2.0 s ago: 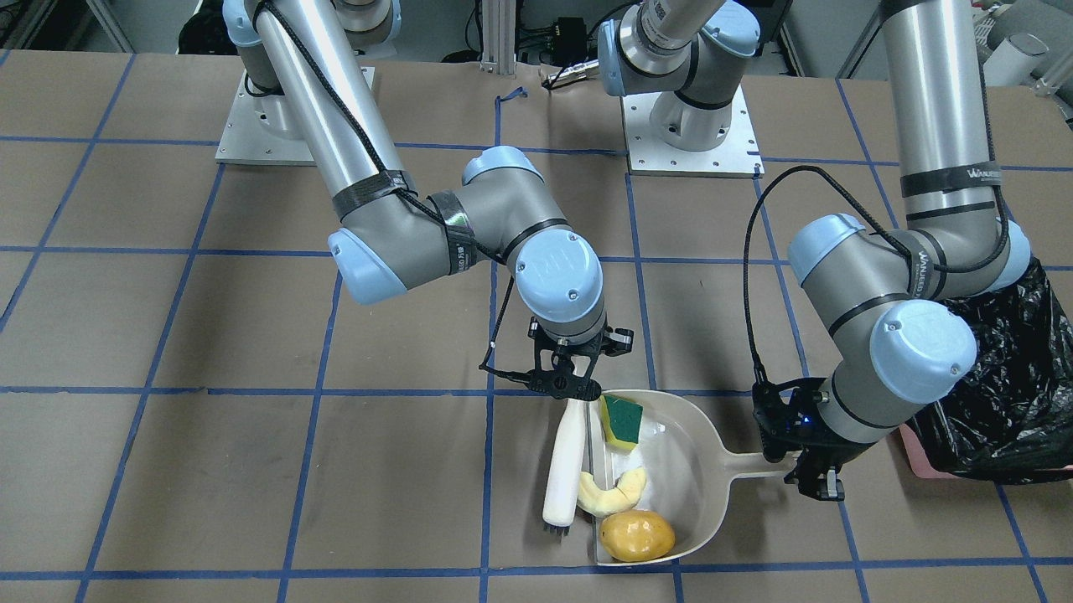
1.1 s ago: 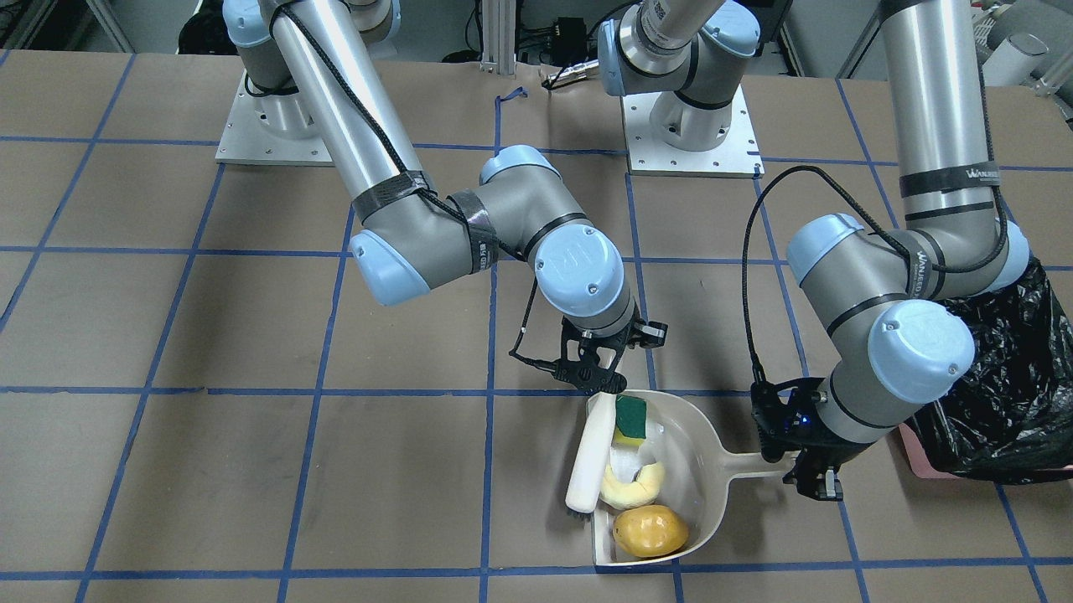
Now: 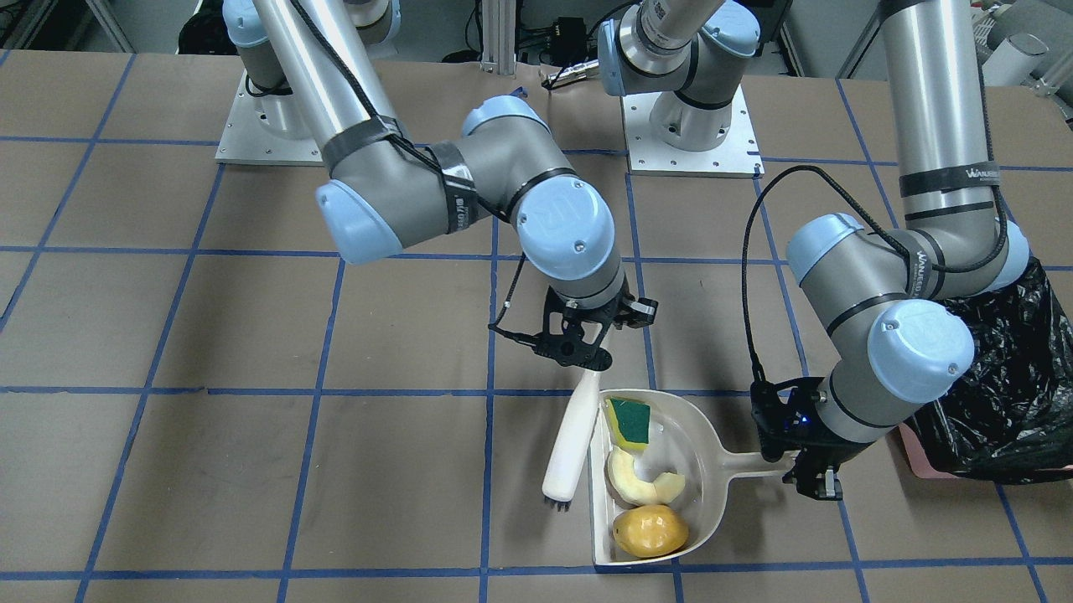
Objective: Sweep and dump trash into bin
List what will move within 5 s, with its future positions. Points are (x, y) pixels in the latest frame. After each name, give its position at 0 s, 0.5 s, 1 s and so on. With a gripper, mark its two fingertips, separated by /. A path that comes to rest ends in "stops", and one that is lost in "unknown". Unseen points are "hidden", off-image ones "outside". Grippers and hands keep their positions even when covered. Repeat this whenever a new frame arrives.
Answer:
white hand brush: (573, 434) (482, 462) (351, 484) (220, 501) (110, 502) (33, 493) (8, 465) hidden hidden hidden hidden
white dustpan: (671, 476) (671, 473) (680, 468) (701, 452) (756, 393) (846, 339) (953, 298) (1016, 281) (1050, 281) (1060, 258) (1062, 259)
green and yellow sponge: (627, 422) (628, 418) (637, 412) (657, 395) (723, 341) (817, 294) (929, 256) (1003, 240) (1053, 238) (1046, 273) (1002, 290)
pale curved food piece: (644, 481) (644, 478) (654, 473) (677, 456) (738, 396) (833, 344) (949, 302) (1021, 282) (1064, 278) (1041, 320) (1004, 342)
yellow-brown potato: (650, 531) (650, 528) (667, 525) (697, 511) (765, 456) (866, 401) (983, 349) (1044, 331) (1069, 336) (1069, 361) (1036, 388)
robot's left gripper: (786, 482)/(781, 459) (786, 480)/(781, 457) (796, 475)/(790, 451) (804, 464)/(796, 440) (845, 415)/(835, 390) (948, 359)/(935, 335) outside outside outside outside outside
robot's right gripper: (605, 322)/(587, 318) (525, 335)/(506, 332) (428, 361)/(407, 359) (293, 375)/(271, 372) (190, 381)/(168, 378) (105, 377)/(83, 374) (61, 373)/(39, 371) (5, 358)/outside outside outside outside

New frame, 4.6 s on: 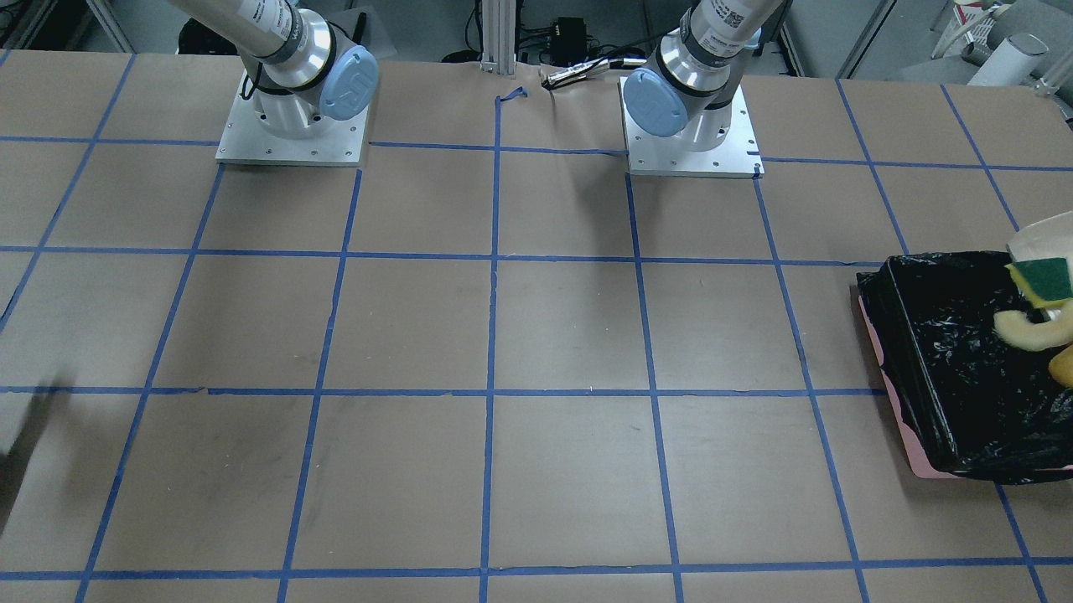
white dustpan: (1061, 253) (1063, 260) (1064, 268) (1045, 292) (1005, 335) (902, 384) (785, 433) (716, 464) (681, 482) stops
green and yellow sponge: (1043, 281) (991, 293) (939, 304) (912, 310) hidden hidden (912, 310) hidden hidden hidden hidden
pale curved food piece: (1034, 330) (996, 345) (958, 359) (939, 367) hidden hidden (939, 367) hidden hidden hidden hidden
yellow-brown potato: (1068, 367) (1028, 394) (988, 422) (967, 435) (967, 435) (967, 435) (967, 435) hidden hidden hidden hidden
robot's left gripper: outside outside outside outside outside outside/(1061, 353) (915, 434)/(907, 408) (836, 489)/(829, 464) (801, 501)/(797, 476) stops
robot's right gripper: outside outside outside outside outside outside outside outside outside (131, 330)/(37, 329) (268, 289)/(176, 292)

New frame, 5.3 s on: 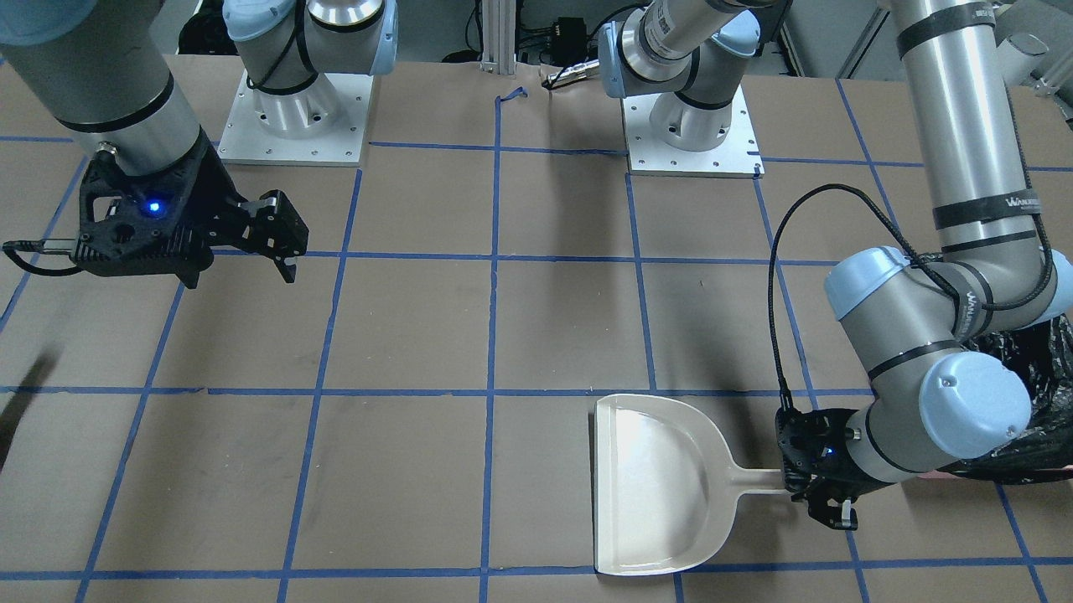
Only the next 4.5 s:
robot's left gripper: (796, 501)/(792, 476) (796, 507)/(791, 469) (801, 514)/(792, 457) (803, 512)/(795, 455) (814, 489)/(803, 430) (828, 401)/(798, 341) (825, 311)/(767, 267) (755, 266)/(686, 250) (731, 245)/(663, 243) (726, 230)/(660, 231)

